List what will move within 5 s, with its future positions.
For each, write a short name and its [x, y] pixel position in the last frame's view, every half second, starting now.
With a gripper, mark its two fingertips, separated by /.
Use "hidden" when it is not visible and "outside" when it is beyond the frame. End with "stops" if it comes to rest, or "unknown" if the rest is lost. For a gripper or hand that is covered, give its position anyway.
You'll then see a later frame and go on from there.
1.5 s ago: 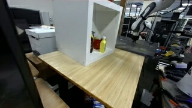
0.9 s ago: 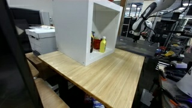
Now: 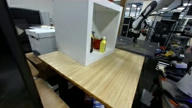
yellow-green block: [135, 46] [134, 44] [134, 42] [134, 40] [133, 38] [133, 36] [132, 34] [132, 31] stops
gripper: [134, 46]/[134, 47] [132, 45]/[132, 46] [132, 43]/[132, 44] [132, 40]/[133, 41] [133, 37]/[133, 38] [132, 36]/[132, 37] [130, 34]/[131, 34] [130, 31]/[131, 32] stops

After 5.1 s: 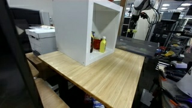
yellow-green block: [132, 31] [133, 29] [133, 27] [133, 24] [133, 21] [132, 19] [132, 16] [131, 13] [130, 11] [129, 9] [129, 6]
gripper: [130, 31]/[131, 32] [130, 30]/[131, 31] [132, 27]/[132, 28] [132, 25]/[133, 26] [131, 22]/[132, 22] [130, 19]/[131, 20] [129, 17]/[130, 18] [129, 14]/[130, 15] [128, 12]/[129, 12] [127, 9]/[128, 10] [127, 7]/[128, 7]

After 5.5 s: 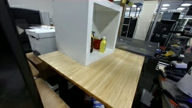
gripper: [125, 4]/[127, 4] [125, 0]/[126, 1] outside outside outside outside outside outside outside outside outside

